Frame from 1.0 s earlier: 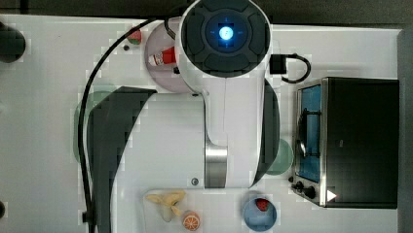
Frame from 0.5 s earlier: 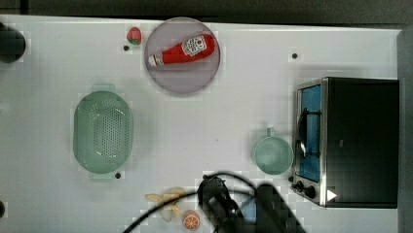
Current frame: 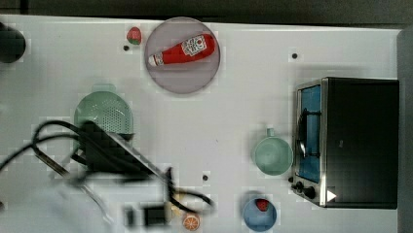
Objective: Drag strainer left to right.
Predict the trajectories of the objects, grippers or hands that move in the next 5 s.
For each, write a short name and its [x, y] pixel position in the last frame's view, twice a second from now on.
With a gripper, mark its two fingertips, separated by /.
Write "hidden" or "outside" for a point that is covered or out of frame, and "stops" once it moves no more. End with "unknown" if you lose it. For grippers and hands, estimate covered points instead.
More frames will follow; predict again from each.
green oval strainer: [103, 132] [103, 132] [103, 132] [103, 132] [110, 134] [121, 136] [134, 138] [165, 137] [192, 145] [211, 144] [217, 143]
gripper: [166, 181]/[125, 146] [106, 164]/[79, 139] [91, 163]/[78, 134] [105, 153]/[100, 126] [118, 150]/[118, 124] [130, 147]/[130, 121] [153, 151]/[155, 126] [182, 150]/[185, 124] [207, 156]/[210, 131] [224, 158]/[226, 133] [236, 156]/[237, 131]

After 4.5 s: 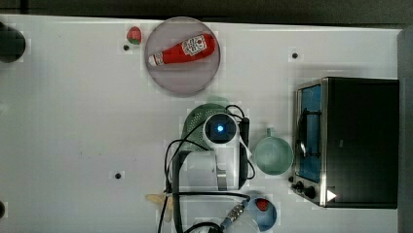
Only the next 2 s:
green oval strainer: [210, 144] [216, 143] [222, 142] stops
gripper: [223, 158]/[226, 133] [235, 156]/[236, 131] [237, 150]/[231, 124] [241, 155]/[226, 121] [247, 164]/[217, 128]

